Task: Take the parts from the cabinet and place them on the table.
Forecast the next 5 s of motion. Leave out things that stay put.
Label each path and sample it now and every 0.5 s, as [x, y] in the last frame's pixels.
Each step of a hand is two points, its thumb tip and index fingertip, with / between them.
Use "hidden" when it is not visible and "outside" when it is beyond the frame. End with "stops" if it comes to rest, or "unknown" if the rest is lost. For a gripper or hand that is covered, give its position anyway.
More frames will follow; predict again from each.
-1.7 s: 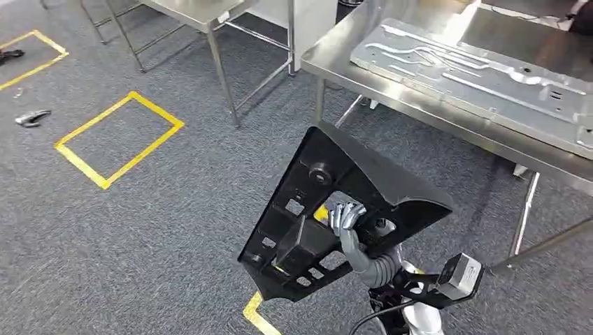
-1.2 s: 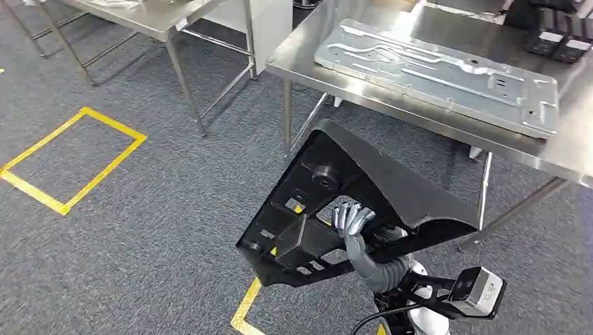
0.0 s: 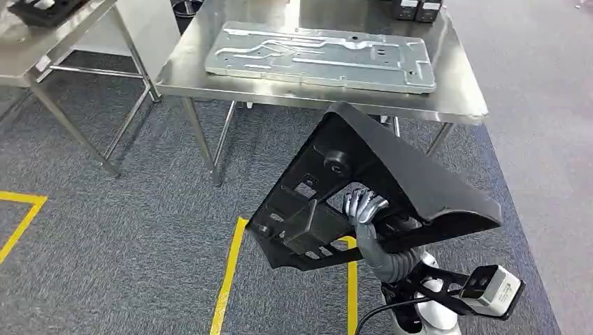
black plastic license plate holder: [361, 193] [358, 191] [354, 193] [352, 191] [349, 193] [345, 194] [343, 198] [341, 200] [340, 205] [340, 202] [337, 206]
right robot hand: [362, 223]/[348, 215] [360, 219]/[346, 211] [357, 221]/[342, 212] [353, 220]/[339, 212] [350, 221]/[335, 213] [347, 223]/[332, 215] [345, 226]/[330, 218] [344, 227]/[330, 219] stops

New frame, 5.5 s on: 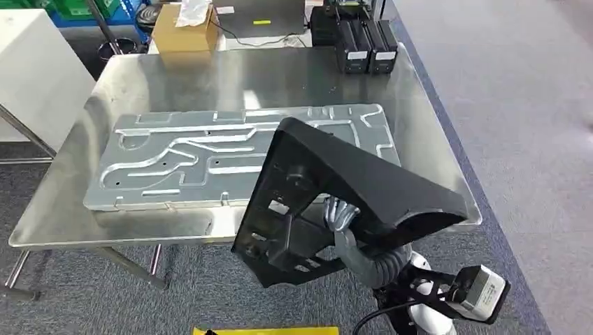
black plastic license plate holder: [337, 205] [374, 213] [401, 209] [393, 123] [426, 58] [450, 60] [442, 81] [413, 104] [387, 123] [369, 135] [353, 156]
right robot hand: [342, 230]/[328, 222] [374, 218]/[376, 200] [397, 198]/[406, 174] [410, 143]/[420, 115] [420, 63]/[427, 38] [410, 42]/[413, 21] [390, 66]/[392, 44] [355, 93]/[358, 71] [329, 114]/[329, 93] [312, 127]/[312, 107] [296, 152]/[298, 134]

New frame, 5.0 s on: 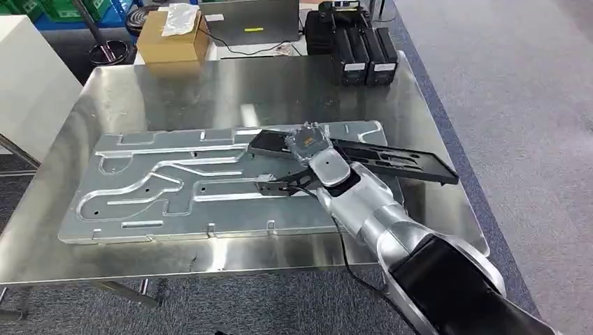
black plastic license plate holder: [353, 156] [346, 170] [334, 169] [346, 162] [336, 160] [335, 158] [336, 157] [343, 148] [338, 127] [335, 106] [327, 87]
right robot hand: [296, 152]/[298, 134] [292, 173]/[292, 156] [290, 174]/[286, 155] [297, 165]/[303, 140] [331, 97]/[340, 70] [330, 121]/[337, 85] [319, 169]/[325, 122] [314, 202]/[317, 151] [335, 216]/[347, 178] [359, 228]/[366, 200] [383, 257]/[390, 234]

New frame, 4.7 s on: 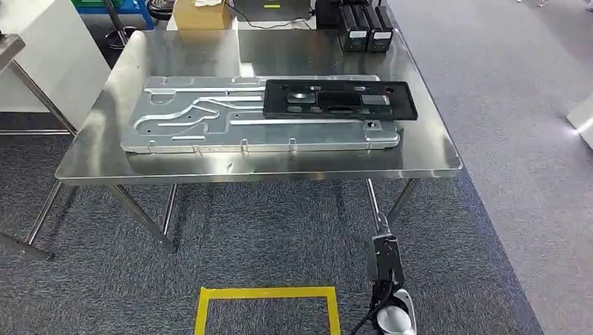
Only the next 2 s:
black plastic license plate holder: [339, 100] [319, 79] [317, 58] [294, 44] [258, 35]
right robot hand: [372, 243]/[380, 214] [391, 266]/[397, 248] [395, 277]/[401, 259] [398, 290]/[404, 272] [401, 304]/[406, 285]

